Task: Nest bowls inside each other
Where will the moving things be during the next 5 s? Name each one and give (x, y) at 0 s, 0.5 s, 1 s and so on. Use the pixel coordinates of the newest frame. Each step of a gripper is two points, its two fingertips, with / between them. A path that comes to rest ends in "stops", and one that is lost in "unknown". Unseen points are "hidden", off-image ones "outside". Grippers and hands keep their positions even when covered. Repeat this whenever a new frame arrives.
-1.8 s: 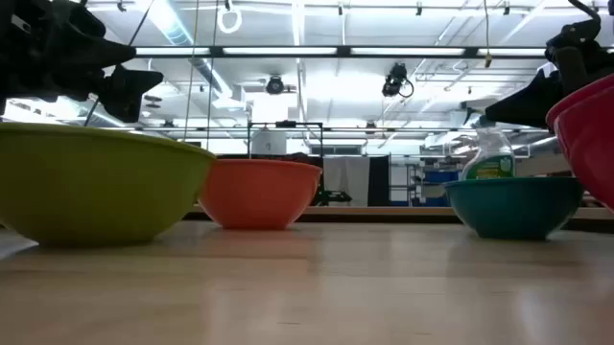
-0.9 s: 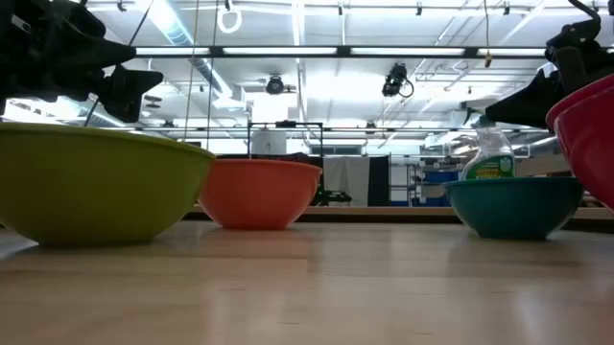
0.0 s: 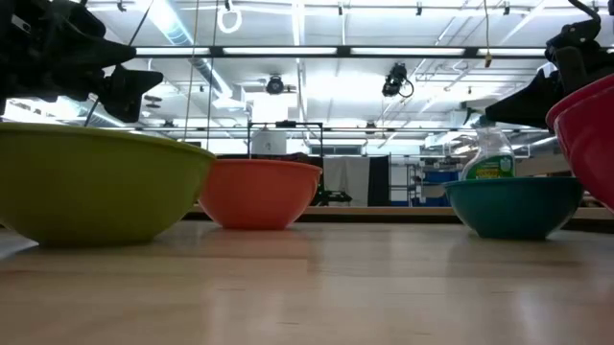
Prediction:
orange bowl: (258, 193) (258, 193) (258, 193) (258, 193) (258, 193) (258, 193) (258, 193) (258, 193) (260, 193) (266, 193) (295, 151)
robot's left gripper: (159, 76)/(134, 54) (158, 76)/(134, 54) (158, 76)/(134, 54) (164, 65)/(144, 38) (164, 19)/outside (150, 23)/outside (149, 25)/outside (170, 33)/(153, 8) (171, 40)/(155, 14) stops
robot's right gripper: (486, 114)/(488, 119) (486, 114)/(488, 118) (486, 114)/(488, 118) (485, 99)/(489, 106) (469, 4)/(467, 19) outside (306, 78)/(313, 78) (307, 145)/(326, 147) (305, 179)/(325, 179) (309, 199)/(314, 198) (337, 151)/(339, 151)

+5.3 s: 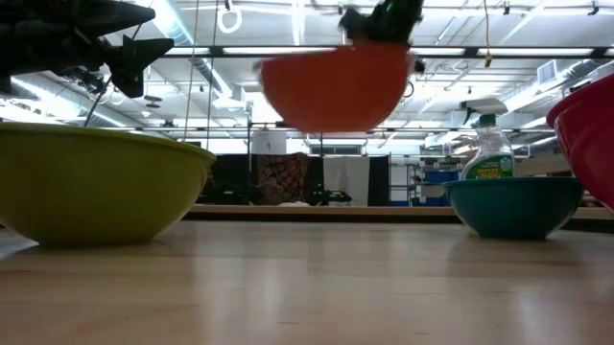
orange bowl: (335, 88) (499, 13) (557, 48) (593, 82) hidden hidden hidden hidden hidden hidden hidden
robot's left gripper: (172, 42)/(155, 15) (172, 43)/(155, 16) (171, 42)/(152, 15) (171, 43)/(152, 16) (171, 43)/(152, 16) (170, 41)/(152, 14) (152, 40)/(132, 16) (146, 51)/(128, 28) stops
robot's right gripper: (365, 96)/(367, 97) (491, 17)/(491, 20) outside/(612, 42) outside outside (579, 57)/(591, 71) (395, 118)/(405, 127) (242, 138)/(265, 146) (185, 155)/(213, 163) (193, 165)/(209, 169) (196, 168)/(198, 168)

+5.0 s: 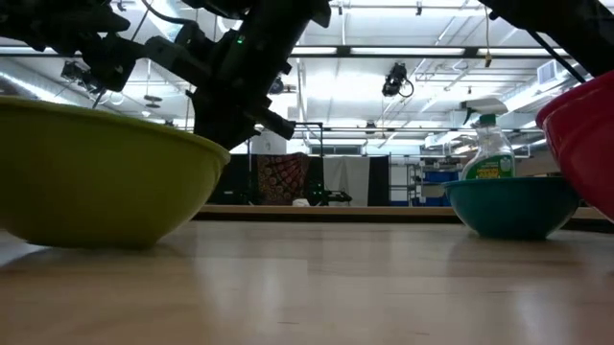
lime green bowl: (96, 173) (168, 168) (239, 162) (301, 158) (327, 165) (361, 187) (355, 194) (342, 189) (302, 189) stops
robot's right gripper: (196, 168)/(198, 168) (245, 115)/(246, 116) (281, 114)/(282, 115) (304, 65)/(305, 65) (325, 94)/(326, 95) (330, 154)/(336, 156) (316, 176)/(323, 179) (285, 184)/(295, 188) (288, 197)/(296, 200) (321, 188)/(328, 187) (330, 171)/(343, 171)

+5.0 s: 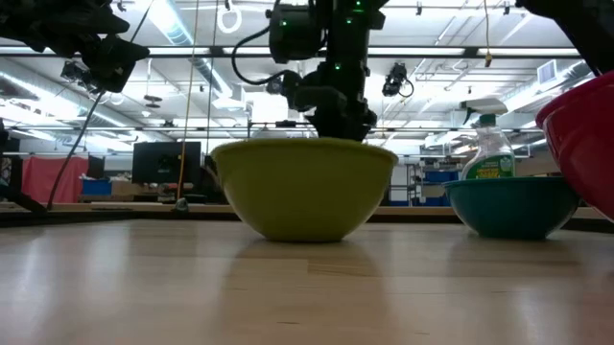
lime green bowl: (304, 187) (299, 186) (293, 184) (288, 183) (305, 163) (321, 144) (397, 34) (538, 38) hidden hidden hidden
robot's right gripper: (330, 171)/(343, 171) (320, 174)/(336, 179) (331, 177)/(343, 181) (335, 136)/(349, 147) (335, 195)/(350, 201) (343, 184)/(344, 185) (409, 39)/(410, 42) (581, 12)/(581, 14) outside outside (524, 53)/(538, 63)

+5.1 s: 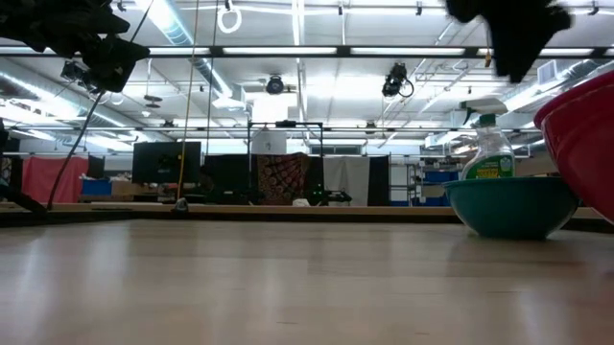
teal bowl: (514, 206) (514, 206) (514, 206) (484, 165) (433, 98) (516, 17) (606, 34) hidden hidden hidden hidden
robot's left gripper: (146, 53)/(128, 30) (145, 55)/(127, 33) (145, 56)/(127, 34) (145, 56)/(127, 34) (145, 56)/(127, 34) (144, 59)/(126, 37) (148, 46)/(130, 23) (149, 43)/(131, 19) (149, 40)/(132, 16) (147, 40)/(128, 16) (99, 55)/(59, 21)
robot's right gripper: (500, 79)/(513, 84) (464, 169)/(478, 166) (465, 210)/(481, 199) (477, 213)/(478, 212) (411, 95)/(412, 95) outside outside outside outside outside/(499, 7) (300, 56)/(317, 86)

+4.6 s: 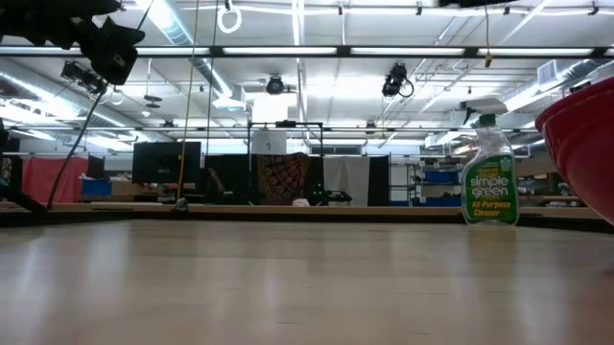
small pink bowl: hidden hidden hidden hidden hidden hidden (117, 172) (181, 177) (220, 197) (232, 201) (269, 189)
robot's left gripper: (142, 37)/(120, 12) (61, 75)/(10, 39) outside outside outside outside (155, 176)/(155, 176) (214, 163)/(214, 163) (232, 193)/(232, 193) (236, 190)/(235, 188) (235, 146)/(228, 133)
robot's right gripper: outside/(442, 9) (310, 72)/(326, 100) (323, 71)/(339, 94) (318, 51)/(334, 77) (313, 61)/(331, 85) (273, 9)/(289, 45) (240, 7)/(249, 31) (250, 91)/(275, 103) (259, 170)/(284, 171) (271, 183)/(278, 183) (297, 180)/(299, 180)

